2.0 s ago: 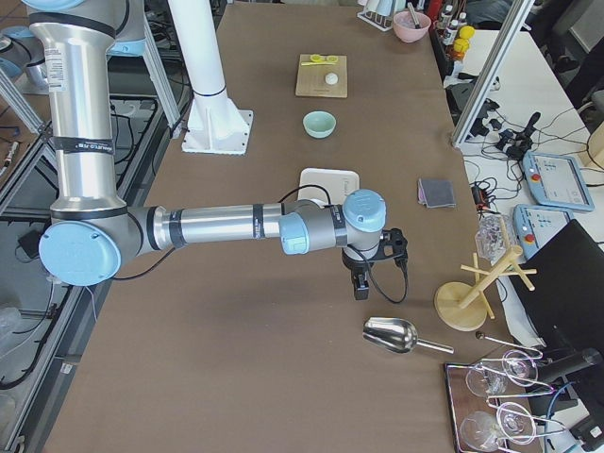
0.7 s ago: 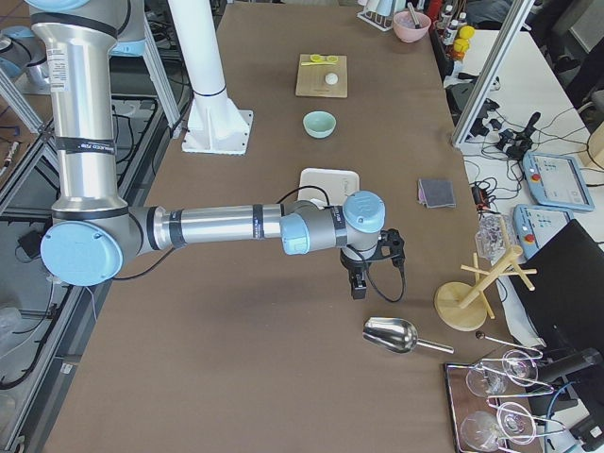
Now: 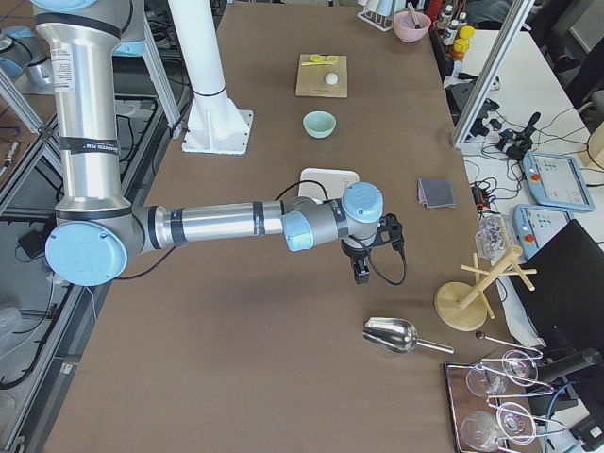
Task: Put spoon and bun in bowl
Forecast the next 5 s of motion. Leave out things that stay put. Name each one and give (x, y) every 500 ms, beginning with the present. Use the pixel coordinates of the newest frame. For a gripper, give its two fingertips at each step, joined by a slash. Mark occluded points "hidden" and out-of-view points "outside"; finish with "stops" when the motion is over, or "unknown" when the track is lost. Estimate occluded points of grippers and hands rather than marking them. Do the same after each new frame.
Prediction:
white spoon: hidden hidden (331, 207) (331, 207) (331, 204) (333, 192) (335, 162) (334, 137) (331, 134) (328, 130) (327, 128)
robot's left gripper: (337, 1)/(331, 7) (336, 4)/(331, 9) (339, 13)/(334, 18) (343, 17)/(338, 22) (344, 18)/(340, 23) (345, 30)/(343, 35) (341, 50)/(340, 58) (338, 56)/(337, 65) (335, 60)/(334, 69) (330, 69)/(328, 77) (328, 76)/(328, 78)
robot's right gripper: (350, 248)/(358, 278) (350, 221)/(355, 247) (344, 195)/(347, 217) (337, 196)/(337, 210) (333, 206)/(333, 211) (336, 196)/(336, 197) (340, 153)/(339, 155) (333, 127)/(332, 128) (329, 122)/(326, 125) (336, 114)/(324, 128) (340, 116)/(326, 133)

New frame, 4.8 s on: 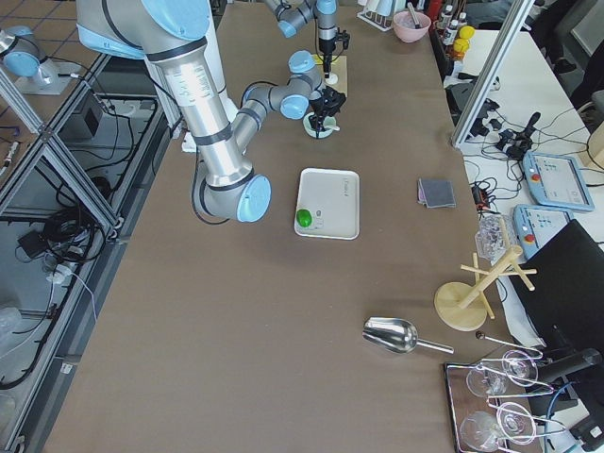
white round bun: (331, 78) hidden hidden hidden hidden (315, 123) stops
robot's left gripper: (329, 72)/(327, 79) (328, 77)/(328, 78) (323, 89)/(323, 89) (314, 105)/(314, 107) (327, 83)/(326, 89) (344, 38)/(340, 44) (348, 7)/(342, 14) outside/(342, 2) outside outside/(331, 0) outside/(330, 1)
robot's right gripper: (338, 114)/(325, 131) (341, 119)/(328, 137) (341, 141)/(328, 160) (343, 158)/(331, 177) (344, 174)/(333, 194) (345, 217)/(339, 243) (343, 266)/(342, 297) (342, 274)/(343, 306) (340, 274)/(342, 306) (341, 267)/(343, 299) (339, 269)/(342, 301)

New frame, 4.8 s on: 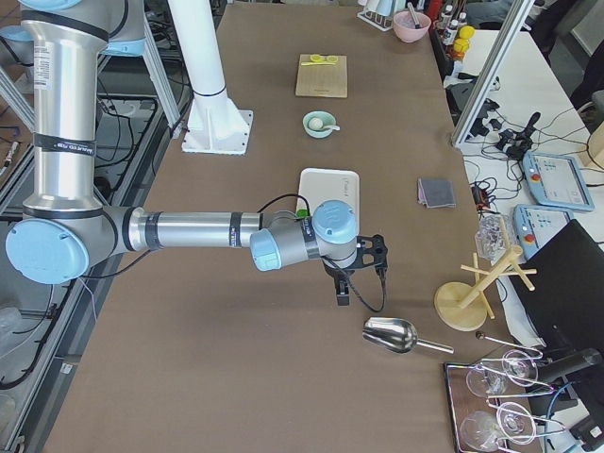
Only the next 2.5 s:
robot's left gripper: outside/(331, 1) outside/(329, 2) outside/(333, 2) outside/(338, 2) outside/(343, 2) outside/(345, 2)

